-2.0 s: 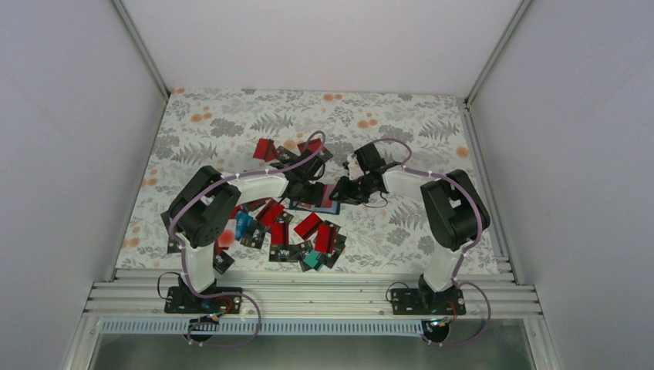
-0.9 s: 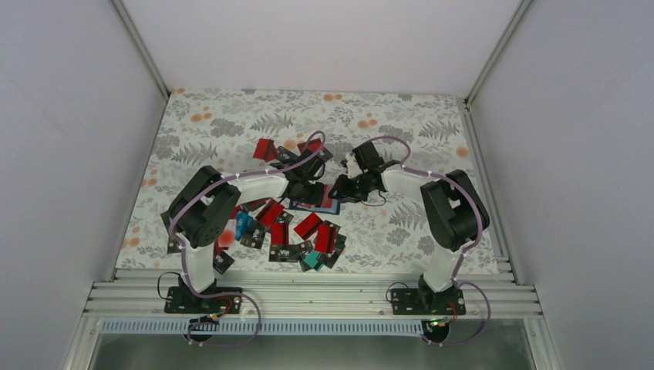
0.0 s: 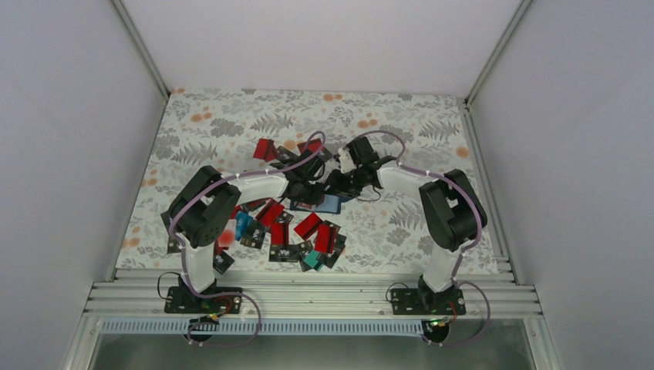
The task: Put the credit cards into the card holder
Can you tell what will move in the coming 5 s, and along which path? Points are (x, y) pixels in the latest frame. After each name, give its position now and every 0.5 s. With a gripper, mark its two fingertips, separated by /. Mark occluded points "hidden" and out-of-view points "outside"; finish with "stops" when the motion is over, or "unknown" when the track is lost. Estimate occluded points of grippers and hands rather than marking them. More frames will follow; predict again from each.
robot's left gripper: (316, 198)/(316, 198) (310, 189)/(310, 189) (288, 187)/(289, 187) (271, 200)/(272, 200) (279, 225)/(285, 226) (305, 242)/(324, 248) (318, 240)/(342, 248) (311, 241)/(336, 250) (318, 243)/(336, 249) (316, 244)/(331, 249) (310, 243)/(328, 248)
robot's right gripper: (321, 191)/(327, 192) (315, 189)/(322, 191) (299, 190)/(307, 191) (286, 192)/(295, 193) (309, 208)/(320, 208) (338, 236)/(351, 237) (356, 225)/(372, 228) (356, 228)/(372, 231) (356, 229)/(371, 231) (355, 229)/(370, 232) (346, 231)/(359, 234)

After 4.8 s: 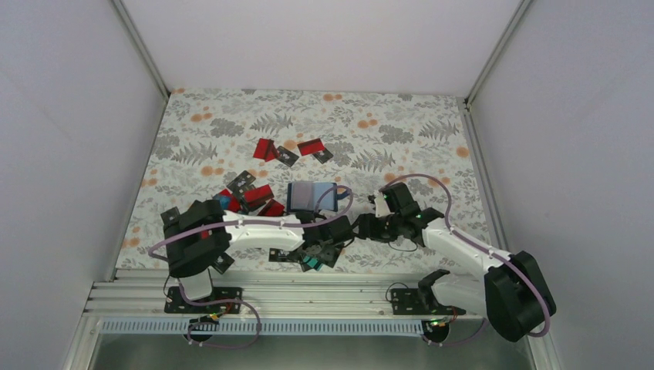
robot's left gripper: (313, 245)/(326, 248) (305, 241)/(330, 247) (307, 242)/(326, 247) (309, 242)/(326, 246) (312, 237)/(329, 241) (316, 233)/(332, 236) (317, 232)/(333, 235) (319, 231)/(334, 234) (319, 230)/(334, 232) (309, 220)/(331, 222) (291, 190)/(307, 190)
robot's right gripper: (349, 230)/(363, 233) (345, 232)/(358, 234) (345, 232)/(358, 235) (345, 231)/(358, 234) (341, 230)/(353, 234) (337, 224)/(345, 228) (336, 221)/(341, 225) (333, 222)/(337, 226) (332, 223)/(333, 224) (333, 216)/(333, 216) (329, 193)/(329, 193)

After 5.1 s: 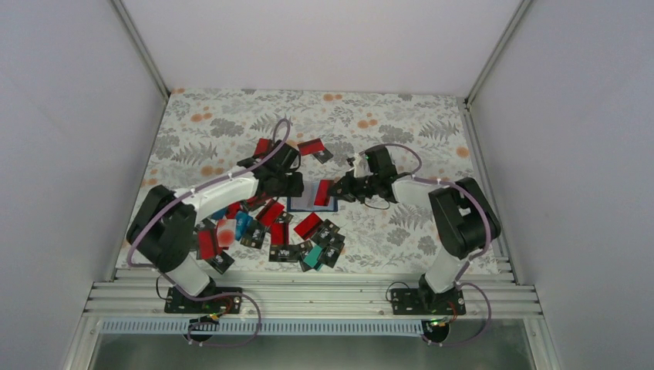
robot's left gripper: (290, 188)/(303, 188) (288, 190)/(294, 190) (287, 196)/(292, 196) stops

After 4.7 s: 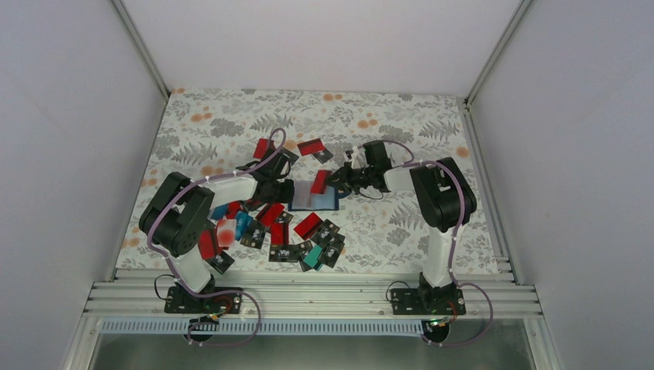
red credit card: (321, 182) (317, 185) (314, 188) (310, 190) (306, 192) stops
robot's right gripper: (325, 181)/(326, 182) (323, 184)/(324, 184) (317, 187)/(318, 187) (317, 193)/(317, 193) (310, 193)/(311, 193) (309, 194)/(309, 194) (306, 194)/(307, 194) (304, 193)/(305, 193) (302, 190)/(307, 194) (303, 187)/(317, 192) (317, 190)/(334, 191)

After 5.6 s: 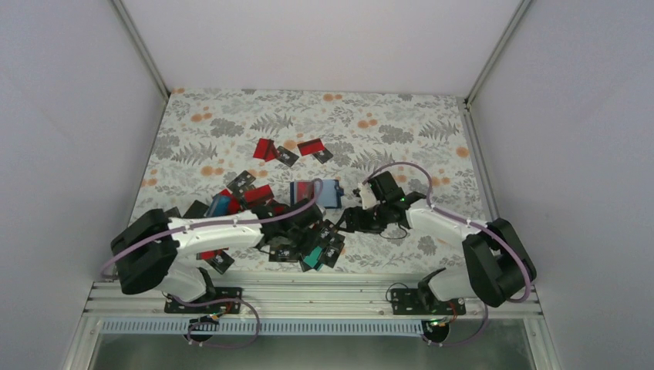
teal credit card: (315, 258) hidden hidden hidden hidden (320, 264) (320, 264) (322, 263) (324, 263) (327, 262) (335, 259)
robot's left gripper: (306, 238)/(316, 243) (318, 252)/(331, 260) (307, 251)/(327, 262) (305, 248)/(325, 259) (315, 259)/(333, 271) (320, 254)/(337, 265) (313, 247)/(328, 254) (319, 250)/(332, 257) stops
robot's right gripper: (337, 227)/(354, 228) (340, 243)/(358, 244) (341, 244)/(358, 246) (341, 245)/(359, 247) (342, 247)/(359, 249) (340, 258)/(356, 263) (330, 269)/(344, 278) (324, 269)/(336, 278) (323, 269)/(334, 278) (325, 270)/(332, 276) (330, 267)/(330, 268)

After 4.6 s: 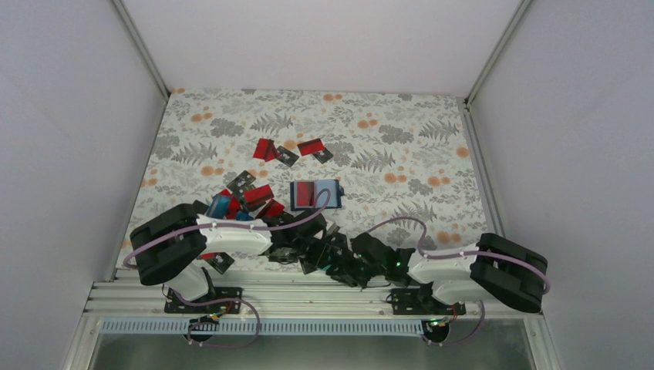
teal credit card: (328, 262) (336, 259) (347, 249) (354, 206) (341, 183) (321, 169) (316, 169) (314, 169) (314, 170) (313, 169) (305, 175)
robot's left gripper: (321, 254)/(334, 261) (321, 254)/(333, 260) (318, 235)/(332, 240) (305, 212)/(320, 215) (295, 174)/(306, 176) (299, 159)/(304, 165) (303, 162)/(304, 167) (306, 169)/(306, 172) (306, 170)/(306, 171) (306, 170)/(306, 170) (300, 176)/(300, 176)
robot's right gripper: (327, 271)/(331, 275) (330, 267)/(331, 267) (344, 264)/(344, 264) (353, 234)/(354, 234) (341, 187)/(342, 187) (324, 189)/(324, 188) (321, 192)/(321, 191) (320, 190)/(320, 189) (319, 192)/(319, 191) (318, 191)/(319, 188) (320, 183)/(331, 176)

